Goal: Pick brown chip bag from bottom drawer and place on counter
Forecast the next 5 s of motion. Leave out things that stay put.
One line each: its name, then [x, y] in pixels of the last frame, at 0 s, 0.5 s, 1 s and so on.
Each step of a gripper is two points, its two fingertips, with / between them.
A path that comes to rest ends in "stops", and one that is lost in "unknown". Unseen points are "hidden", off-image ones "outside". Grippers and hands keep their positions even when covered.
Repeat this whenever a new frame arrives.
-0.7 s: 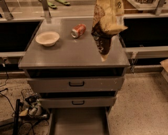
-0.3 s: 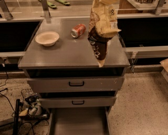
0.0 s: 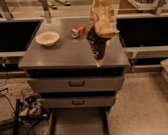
brown chip bag: [102, 31] [102, 29] [99, 31] [95, 33] [94, 35] [94, 37] [96, 39] [99, 43] [100, 44] [100, 45] [100, 47]
robot gripper: [102, 3]/[100, 1] outside outside [95, 9]/[93, 7] [94, 12]/[92, 10] [93, 19]/[91, 17] [95, 20]/[93, 18] [101, 30]/[100, 28] [103, 33]/[102, 32] [104, 35]/[102, 33] [106, 40]/[104, 38]

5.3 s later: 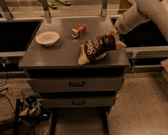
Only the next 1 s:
brown chip bag: [100, 47] [98, 48] [93, 51]

